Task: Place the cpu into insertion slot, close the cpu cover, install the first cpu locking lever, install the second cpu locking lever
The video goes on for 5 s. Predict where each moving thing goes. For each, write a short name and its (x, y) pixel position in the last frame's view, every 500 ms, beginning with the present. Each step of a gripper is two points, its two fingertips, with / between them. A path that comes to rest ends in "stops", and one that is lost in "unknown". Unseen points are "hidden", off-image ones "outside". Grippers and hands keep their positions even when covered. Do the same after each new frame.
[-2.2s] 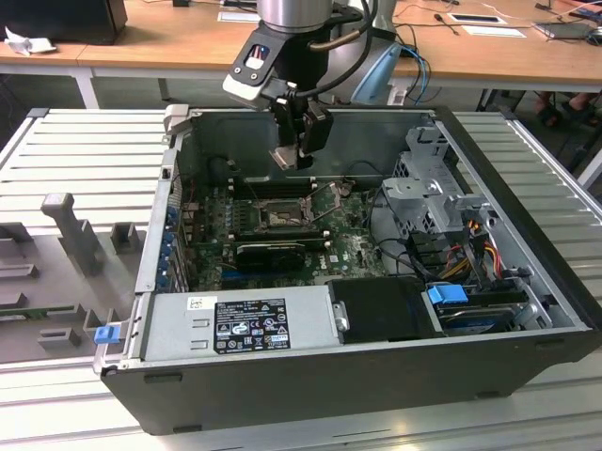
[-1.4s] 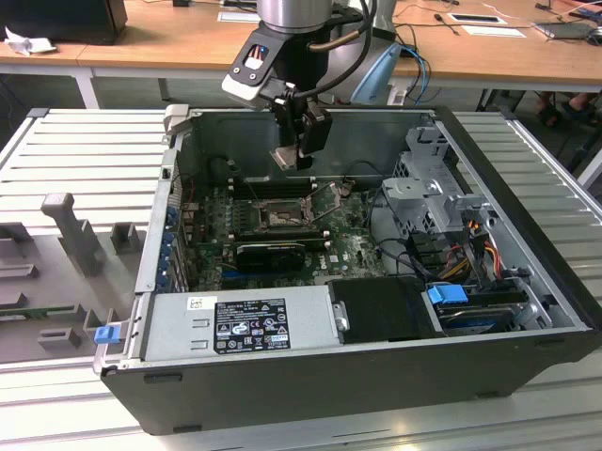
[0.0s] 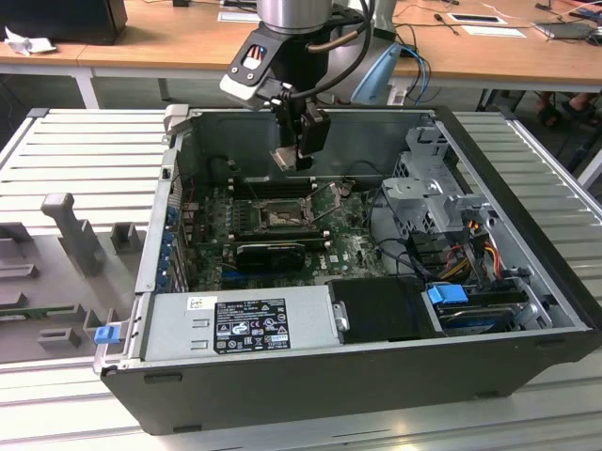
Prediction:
square silver CPU chip: (289, 157) (288, 158) (288, 159) (288, 161) (288, 165) (288, 167) (287, 169) stops
gripper: (302, 169)/(289, 150) (302, 170)/(290, 151) (301, 171)/(290, 152) (301, 174)/(291, 154) (300, 178)/(290, 158) (300, 179)/(290, 160) (300, 182)/(290, 163) stops

